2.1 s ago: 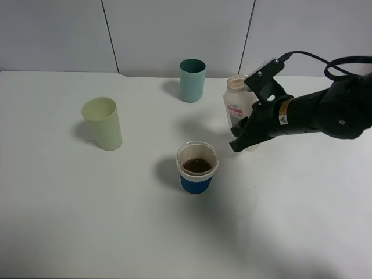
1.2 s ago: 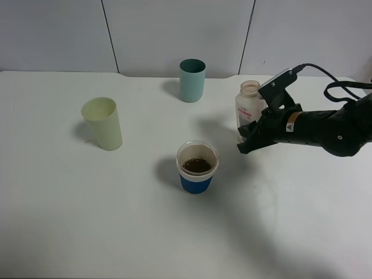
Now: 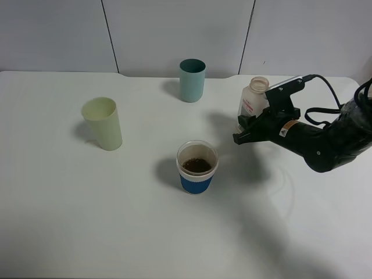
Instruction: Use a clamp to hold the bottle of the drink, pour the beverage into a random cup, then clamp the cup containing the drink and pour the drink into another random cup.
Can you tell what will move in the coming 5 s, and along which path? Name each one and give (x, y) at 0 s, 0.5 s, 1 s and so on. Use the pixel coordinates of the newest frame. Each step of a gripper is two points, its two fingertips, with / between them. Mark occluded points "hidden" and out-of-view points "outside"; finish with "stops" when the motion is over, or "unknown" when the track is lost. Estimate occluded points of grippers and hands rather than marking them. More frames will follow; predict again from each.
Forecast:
right gripper: (238, 119)/(253, 111) (238, 120)/(254, 112) (239, 119)/(255, 112) (236, 119)/(259, 108) (233, 116)/(262, 104) (233, 110)/(264, 98) (237, 98)/(270, 89) (247, 78)/(280, 72) (271, 47)/(303, 41) (308, 23)/(340, 16) outside

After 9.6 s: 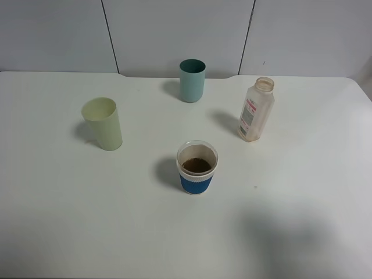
left gripper: outside outside outside outside (36, 140)/(6, 129) (64, 143)/(26, 127) (95, 158)/(56, 139) (132, 175)/(91, 150) (152, 173)/(112, 147) (167, 176)/(129, 147) (172, 190)/(139, 156)

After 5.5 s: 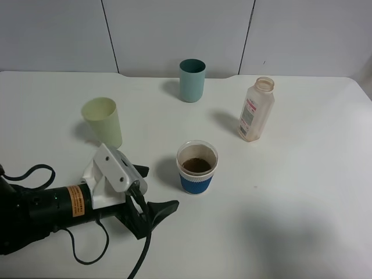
cup with blue and white sleeve: (197, 167) (197, 167) (197, 167) (197, 167) (197, 167) (197, 167) (199, 167) (202, 168) (184, 162) (147, 157) (106, 152)
left gripper: (178, 204)/(148, 170) (188, 199)/(159, 163) (199, 194)/(170, 156) (207, 191)/(180, 153) (213, 188)/(186, 151) (219, 189)/(192, 152) (220, 187)/(197, 157) (219, 185)/(201, 163) (203, 178)/(184, 157) (169, 174)/(146, 153) (129, 167)/(105, 149)

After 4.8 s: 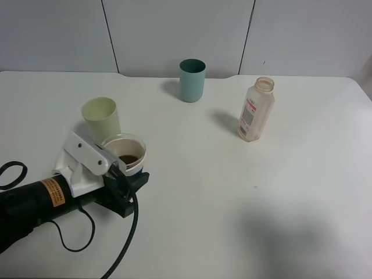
cup with blue and white sleeve: (126, 159) (85, 145) (56, 141) (32, 131) (20, 104) (8, 95) (9, 96) (19, 93) (33, 87) (43, 78) (46, 80)
left gripper: (148, 176)/(125, 156) (109, 158)/(84, 142) (82, 152)/(56, 137) (59, 139)/(33, 127) (47, 109)/(21, 101) (35, 100)/(10, 93) (34, 103)/(9, 95) (43, 101)/(18, 93) (55, 100)/(33, 87) (65, 93)/(43, 79) (67, 96)/(46, 81)

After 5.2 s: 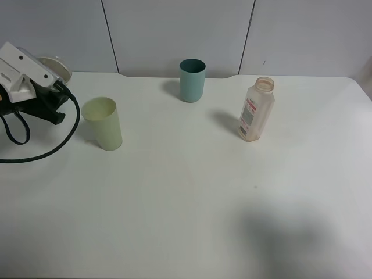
cup with blue and white sleeve: (47, 81) (56, 81) (57, 82) (62, 81) (67, 76) (69, 79) (69, 81) (69, 83) stops
left gripper: (67, 97)/(46, 82) (72, 101)/(53, 83) (73, 102)/(55, 84) (75, 102)/(58, 83) (78, 98)/(63, 79) (78, 101)/(64, 81) (76, 104)/(63, 83) (75, 107)/(63, 85) (73, 110)/(62, 87) stops

